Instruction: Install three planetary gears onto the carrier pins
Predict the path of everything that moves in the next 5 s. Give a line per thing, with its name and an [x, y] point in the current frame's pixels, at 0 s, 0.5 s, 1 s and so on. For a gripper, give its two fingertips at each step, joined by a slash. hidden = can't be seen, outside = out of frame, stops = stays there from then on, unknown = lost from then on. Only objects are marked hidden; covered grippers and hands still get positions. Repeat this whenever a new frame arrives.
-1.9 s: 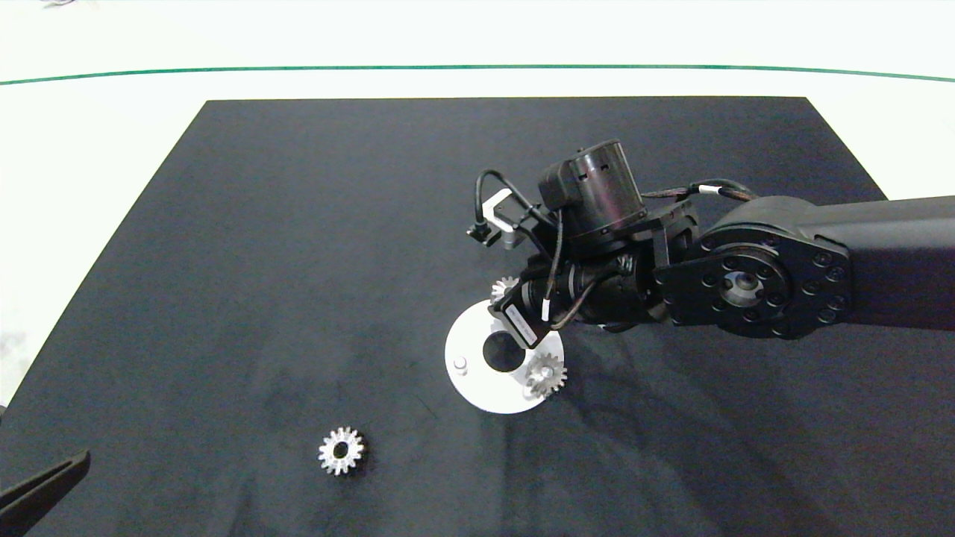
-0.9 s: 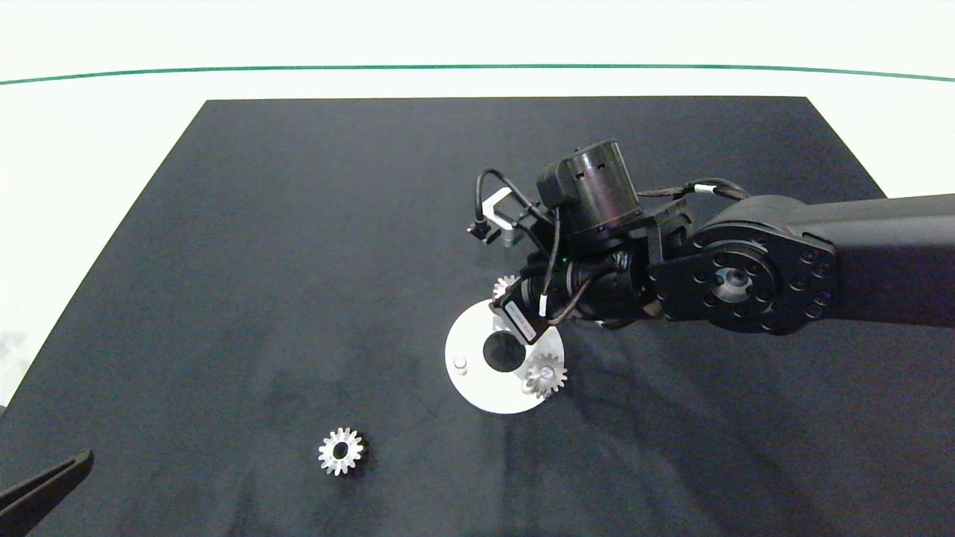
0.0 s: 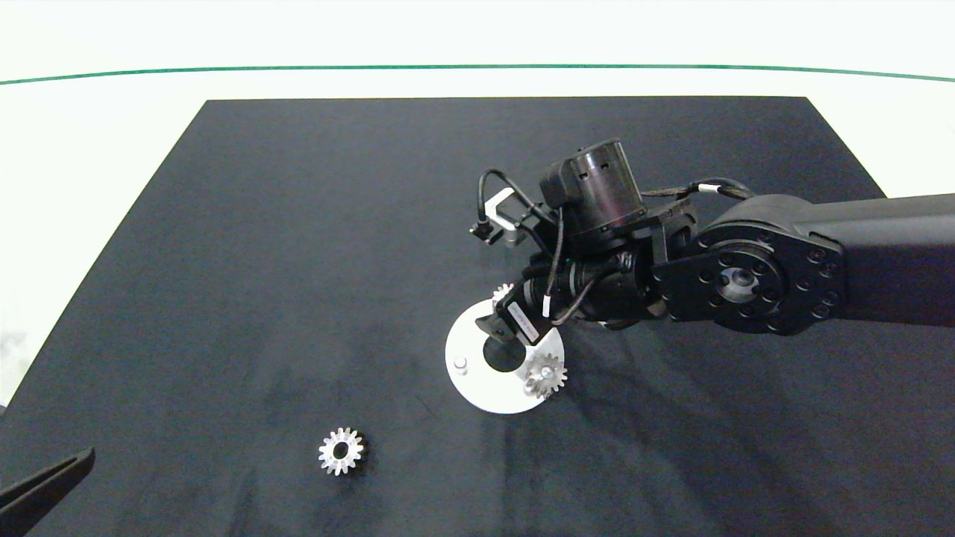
robot's left gripper: outside/[82, 452] outside/[78, 458] outside/[85, 495] [15, 419]/[127, 473] [59, 433]/[162, 491] [84, 468]/[182, 525] [89, 480]/[186, 536] [100, 482]/outside [126, 487]/outside [151, 475]/outside [210, 439]/[281, 525]
robot's right gripper: [480, 317]/[534, 265] [523, 305]/[582, 251] [677, 290]/[748, 242] [757, 336]/[838, 293] [796, 367]/[880, 322] [807, 372]/[892, 326] [842, 400]/[928, 349] [848, 407]/[935, 354] [847, 403]/[934, 351] [843, 403]/[930, 351] [840, 394]/[927, 343]

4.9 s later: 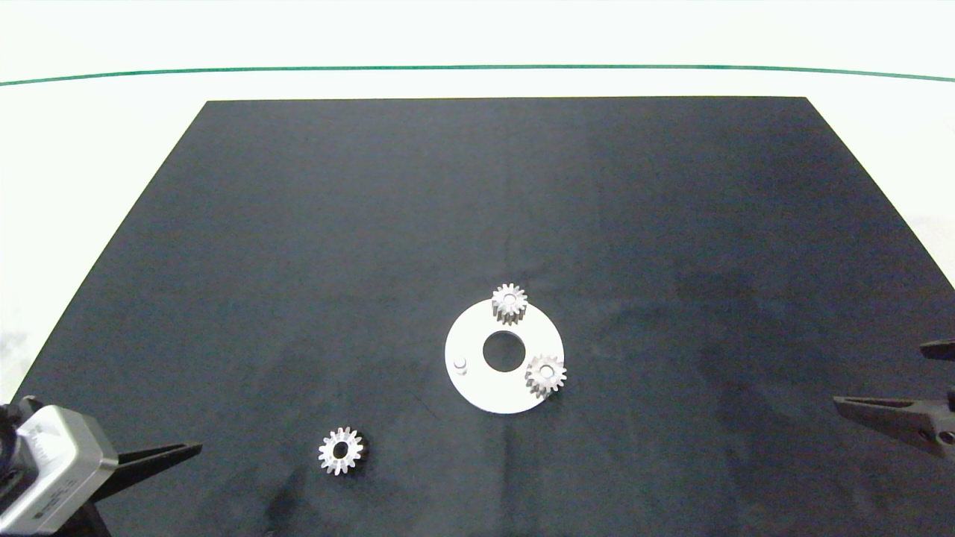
robot's left gripper: [194, 445]/[266, 531] [248, 436]/[314, 525] [284, 435]/[347, 523] [284, 420]/[352, 492] [282, 436]/[348, 508] [292, 429]/[359, 498] [305, 422]/[372, 488] [308, 428]/[373, 493] [319, 426]/[374, 480] [326, 434]/[370, 479] [340, 433]/[374, 467]
robot's right gripper: [839, 396]/[926, 344] [843, 389]/[932, 340] [881, 404]/outside [921, 423]/outside [920, 429]/outside stops

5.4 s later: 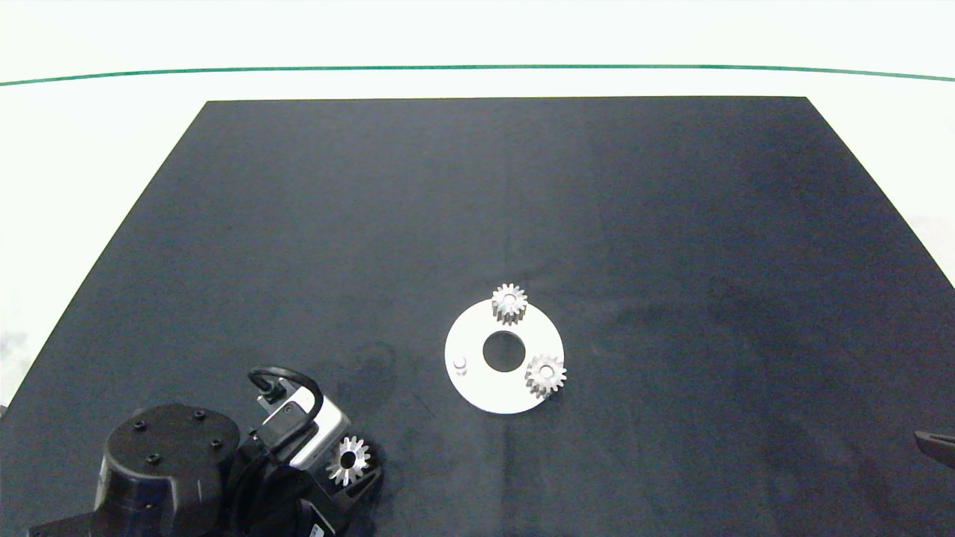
small silver gear: [348, 459] [349, 462] [349, 460] [358, 450] [365, 440] [372, 430] [380, 420] [410, 415] [445, 410] [463, 400] [476, 388]
robot's left gripper: [344, 441]/[370, 467] [348, 447]/[364, 463] [352, 448]/[359, 456] [367, 441]/[367, 441] [366, 441]/[366, 441] [367, 423]/[367, 423] [386, 412]/[386, 412] [425, 402]/[425, 402] [452, 399]/[452, 399] [470, 392]/[470, 392] [481, 384]/[481, 384]
robot's right gripper: [926, 432]/outside [928, 432]/outside [929, 432]/outside [929, 433]/outside [932, 433]/outside [952, 434]/outside outside outside [945, 441]/outside [940, 438]/outside [948, 426]/outside

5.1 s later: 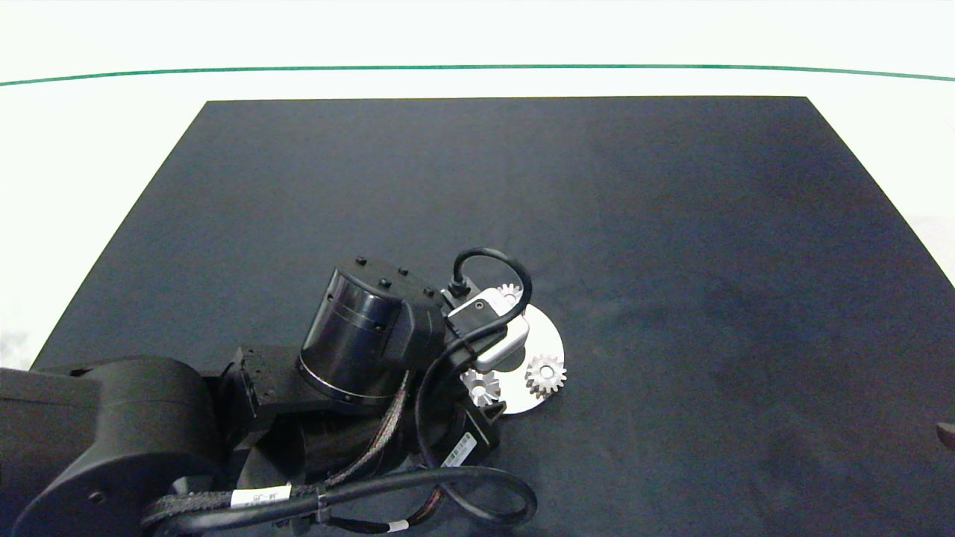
small silver gear: [477, 386] [489, 383] [486, 367] [480, 356] [473, 356] [469, 355] stops
robot's left gripper: [483, 382]/[483, 382] [499, 376]/[499, 376] [488, 357]/[488, 357] [483, 354]/[483, 354] [479, 355]/[479, 355] [470, 351]/[470, 351] [469, 352]/[469, 352] [470, 354]/[470, 354] [468, 351]/[468, 351] stops
robot's right gripper: [950, 422]/outside outside outside outside stops

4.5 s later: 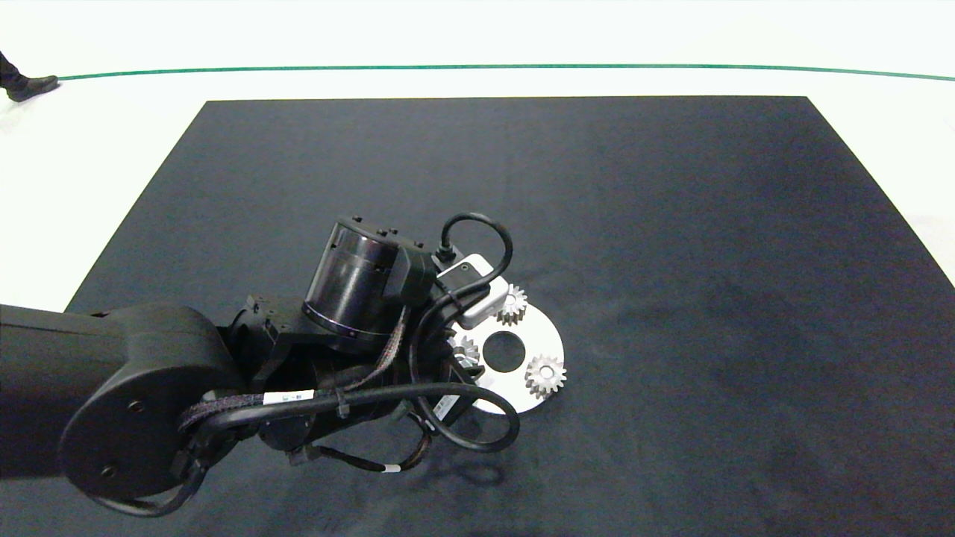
small silver gear: [461, 354] [462, 356] [462, 359] [461, 365] [461, 365] [464, 368] stops
robot's left gripper: [462, 349]/[462, 349] [463, 351]/[463, 351] [464, 353]/[464, 353] [462, 360]/[462, 360] [462, 360]/[462, 360] [442, 331]/[492, 395] [443, 327]/[498, 400] [436, 326]/[493, 399] [315, 303]/[384, 370] [194, 318]/[281, 379] [129, 339]/[228, 392]

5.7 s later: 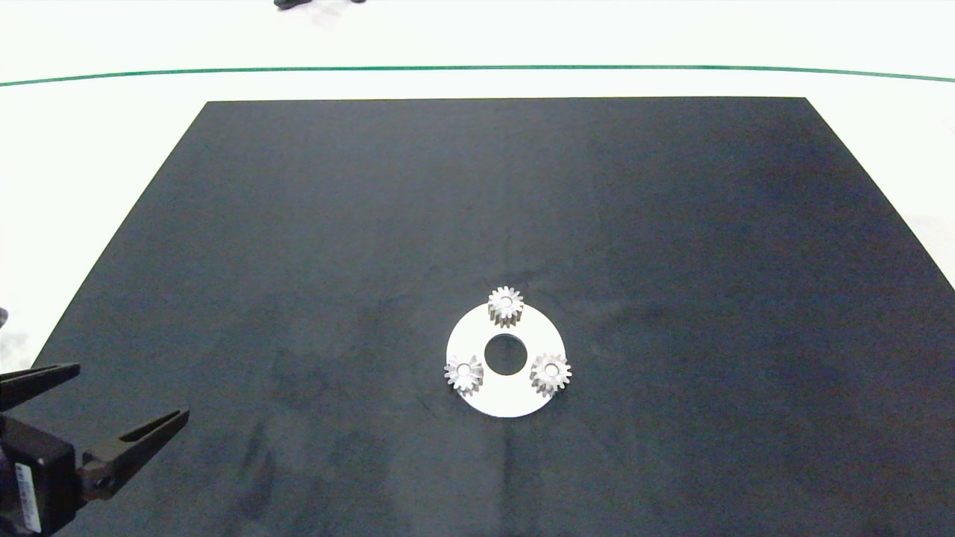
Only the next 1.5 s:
robot's left gripper: [69, 368]/[183, 406] outside/[127, 431] outside/[66, 494] outside/[55, 531]

